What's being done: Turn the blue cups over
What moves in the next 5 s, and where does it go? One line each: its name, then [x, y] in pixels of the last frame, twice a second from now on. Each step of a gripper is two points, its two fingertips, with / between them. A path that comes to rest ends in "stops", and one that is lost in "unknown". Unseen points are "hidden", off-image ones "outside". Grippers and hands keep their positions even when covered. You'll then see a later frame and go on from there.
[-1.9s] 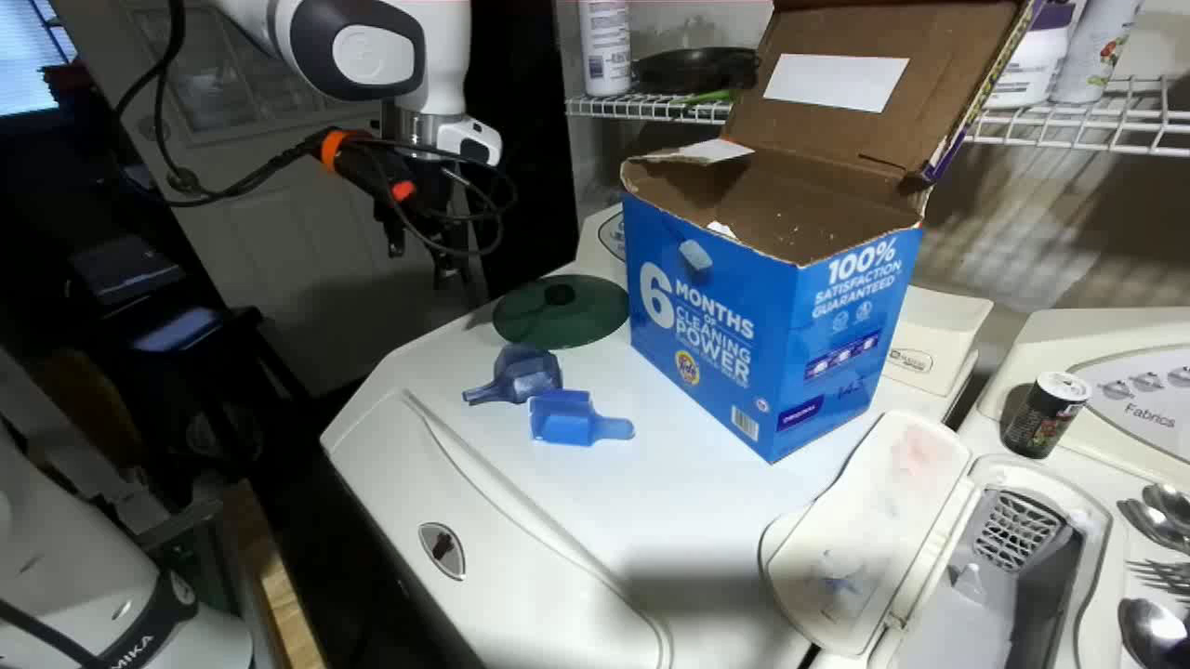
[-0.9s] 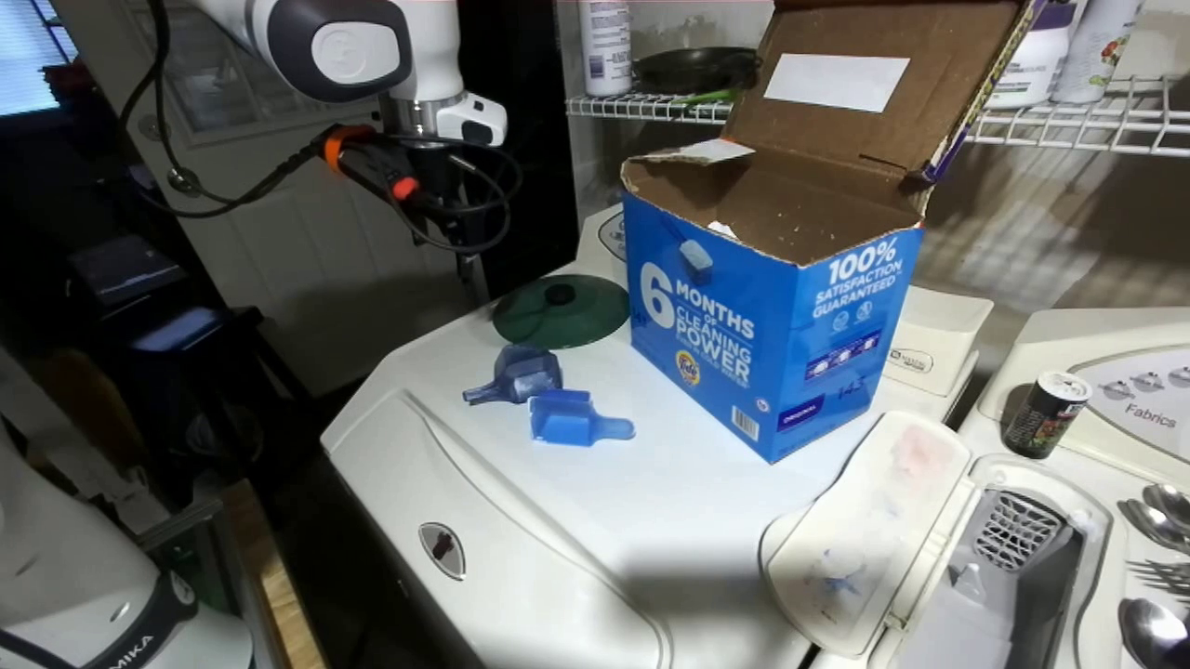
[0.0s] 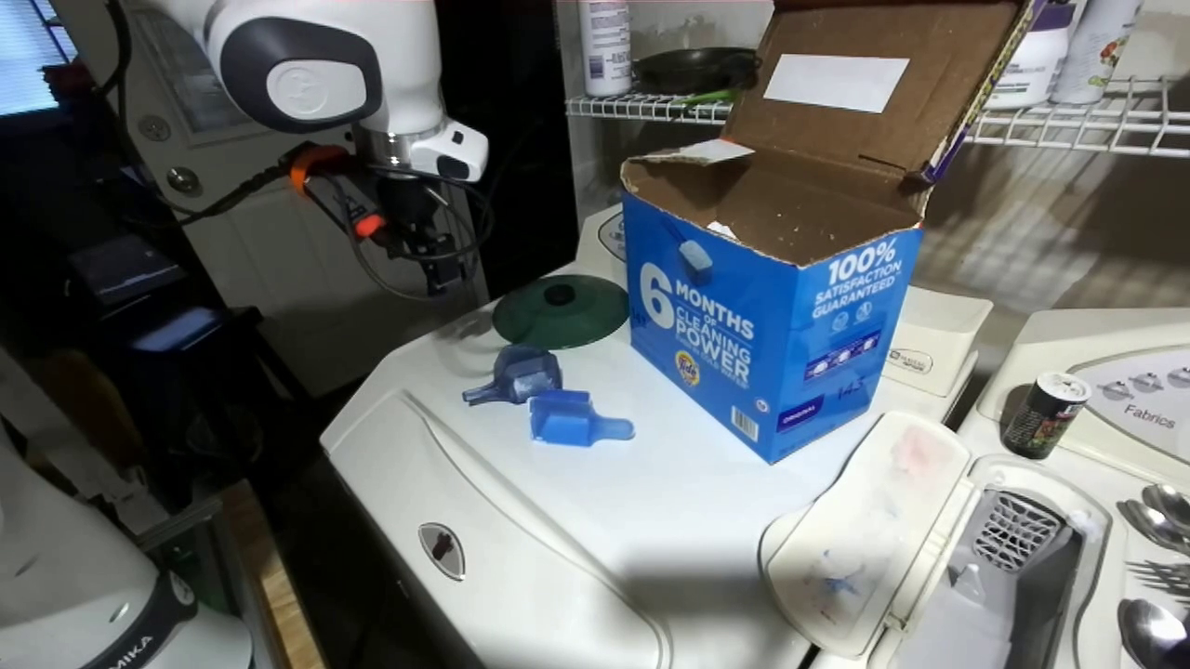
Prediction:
gripper: [437, 294]/[399, 259] [462, 311]/[428, 269] [481, 320]/[450, 274] [490, 340]/[462, 291] [511, 368]/[485, 315] [526, 365]/[498, 312] [532, 366]/[508, 315] [535, 362]/[525, 338] [535, 343]/[534, 341] [523, 335]/[522, 333] [518, 342]/[517, 341]

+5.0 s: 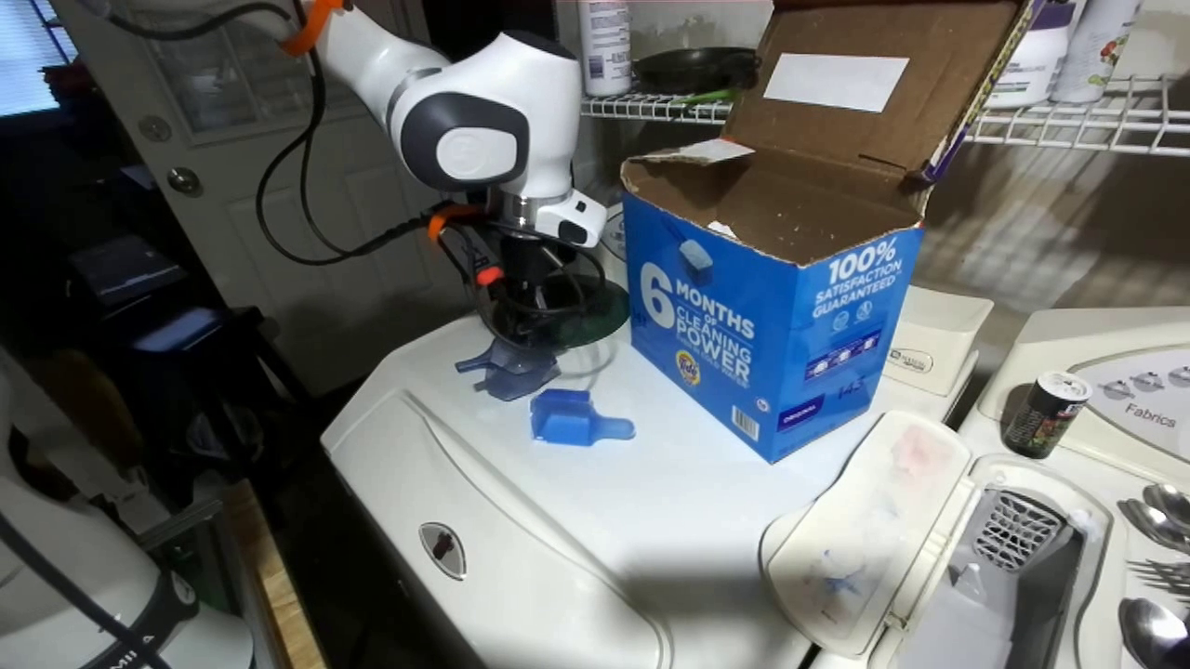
gripper: [518, 342]/[517, 341] [526, 344]/[513, 332] [546, 306]/[519, 278] [540, 324]/[526, 276] [554, 364]/[559, 297] [535, 393]/[550, 325] [535, 418]/[552, 351] [552, 427]/[562, 362] [564, 413]/[567, 382] [566, 394]/[566, 391] [559, 406]/[559, 403]

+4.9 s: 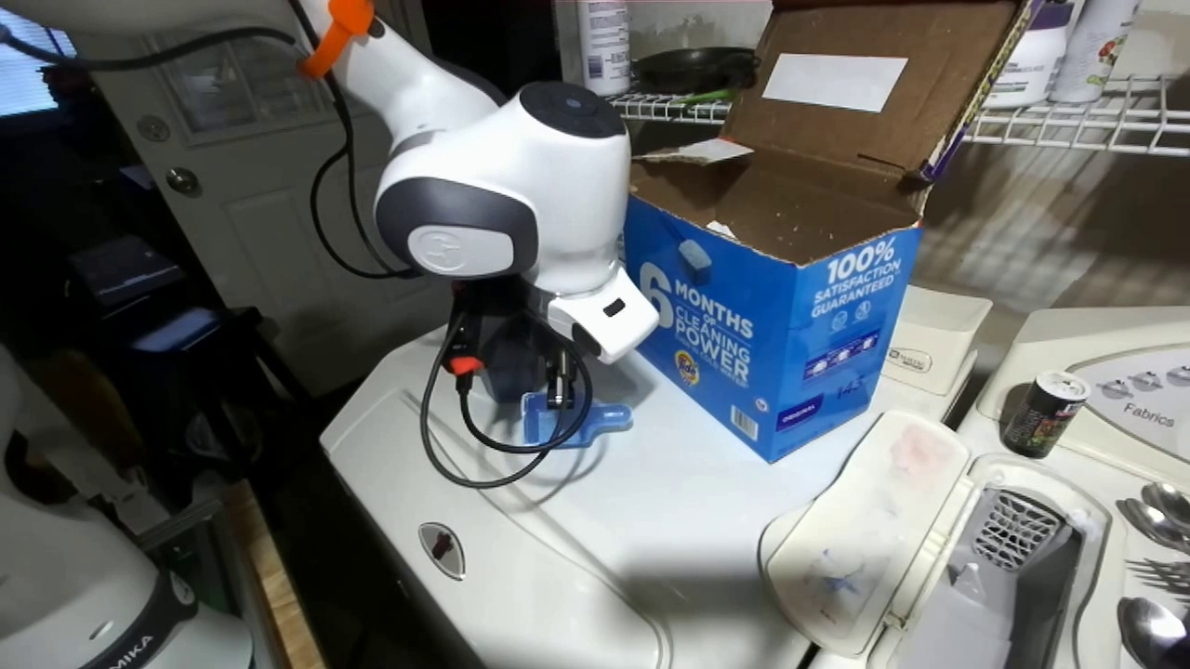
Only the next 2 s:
light blue scoop cup: [565, 420] [574, 428] [583, 435] [591, 442] [591, 442]
gripper: [560, 404]/[560, 401] [563, 419]/[563, 416] [583, 427]/[582, 422] [593, 413]/[583, 387] [579, 353]/[566, 325]

